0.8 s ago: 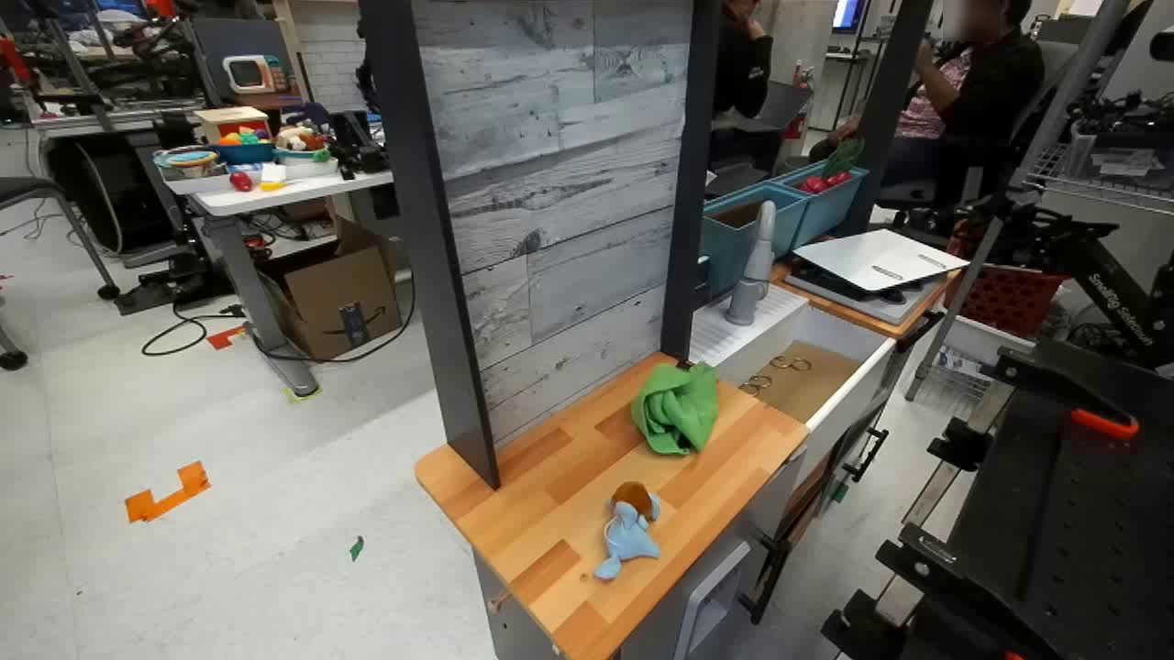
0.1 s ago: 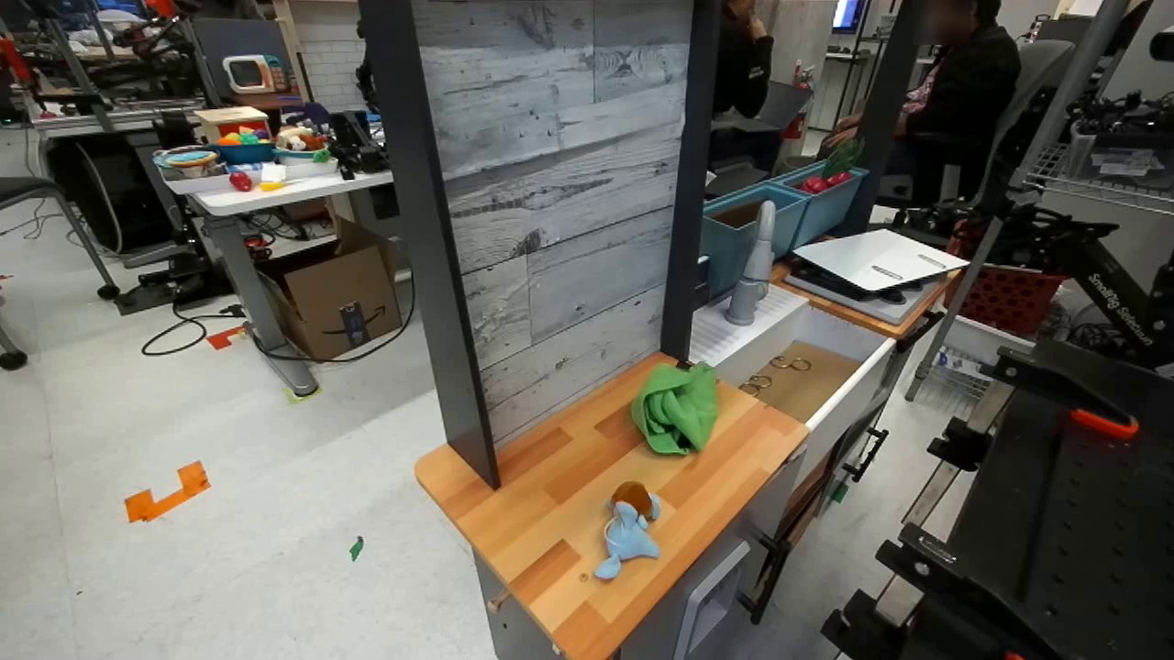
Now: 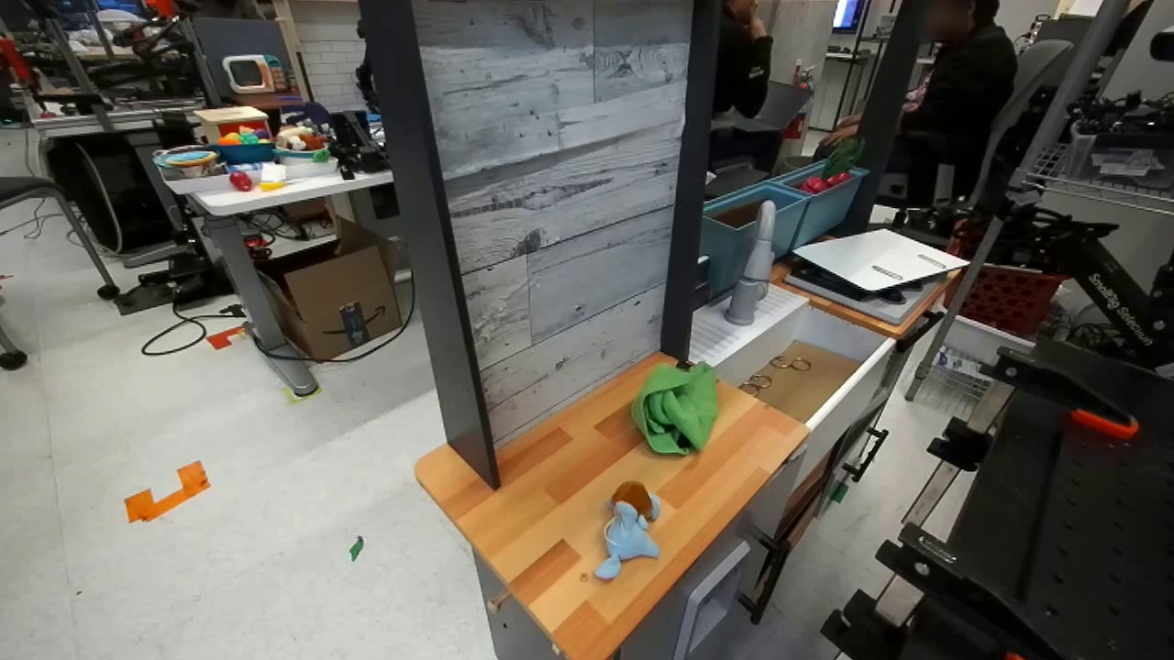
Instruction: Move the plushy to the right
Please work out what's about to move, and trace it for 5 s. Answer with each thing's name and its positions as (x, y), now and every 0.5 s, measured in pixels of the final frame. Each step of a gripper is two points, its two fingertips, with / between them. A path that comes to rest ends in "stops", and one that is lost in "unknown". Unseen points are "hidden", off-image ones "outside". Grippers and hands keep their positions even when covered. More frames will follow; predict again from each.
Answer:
blue and brown plush toy: (629, 528) (629, 528) (629, 528) (629, 528) (629, 528) (629, 528) (629, 528) (619, 527) (628, 470) (677, 395) (755, 380)
gripper: outside (786, 221)/(685, 274) (786, 372)/(706, 429) (730, 427)/(654, 473) (663, 463)/(581, 491) (660, 488)/(577, 513) (664, 501)/(583, 524) (636, 510)/(601, 519) (613, 475)/(604, 477) (681, 383)/(672, 384) (772, 377)/(764, 377)

